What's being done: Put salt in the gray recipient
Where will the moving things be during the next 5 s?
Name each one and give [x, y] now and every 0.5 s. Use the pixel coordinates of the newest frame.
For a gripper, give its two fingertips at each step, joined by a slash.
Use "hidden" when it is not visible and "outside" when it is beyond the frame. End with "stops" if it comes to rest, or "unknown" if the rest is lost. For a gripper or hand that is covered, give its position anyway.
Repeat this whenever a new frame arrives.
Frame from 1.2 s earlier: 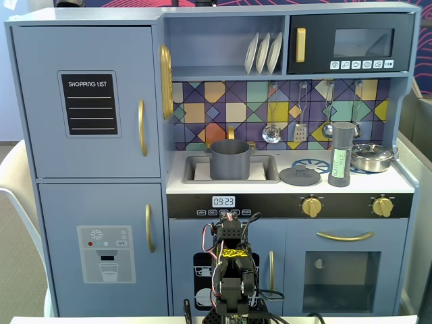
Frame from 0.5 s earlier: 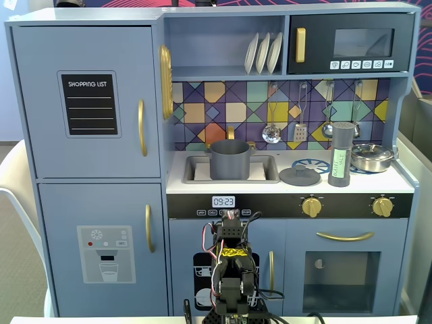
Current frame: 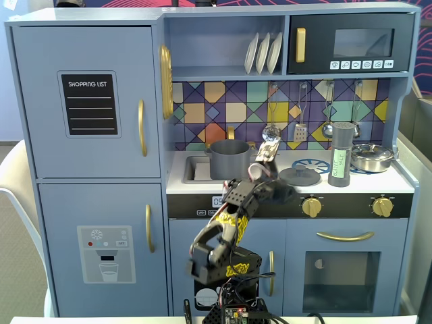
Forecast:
gray salt shaker with green label: [341, 155] [341, 155] [341, 155] [341, 153] [341, 147] [322, 139] [271, 124] [221, 110] [223, 114] [224, 119] [224, 119]
black robot gripper: [277, 188]/[296, 192] [299, 175]/[321, 177] [321, 162]/[346, 161] [334, 153]/[359, 151] [334, 149]/[356, 148] [315, 140]/[333, 141] [267, 124]/[280, 129] [219, 108]/[227, 117] [220, 114]/[228, 116] [220, 120]/[230, 115] [219, 122]/[230, 114]

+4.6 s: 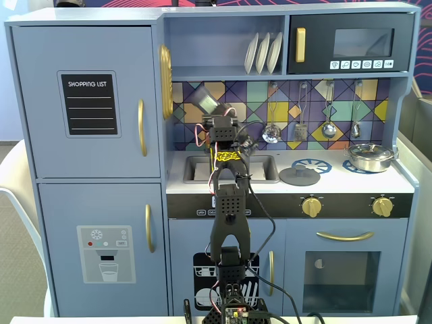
gray salt shaker with green label: [224, 119] [224, 119] [232, 120] [277, 128] [322, 136] [341, 144] [342, 151] stops
black robot gripper: [220, 122]/[230, 115] [219, 122]/[230, 114] [227, 123]/[239, 115] [271, 130]/[287, 124] [315, 137]/[335, 133] [333, 145]/[356, 142] [334, 152]/[356, 150] [335, 156]/[359, 155] [287, 165]/[309, 166] [238, 193]/[251, 194] [228, 219]/[234, 219]

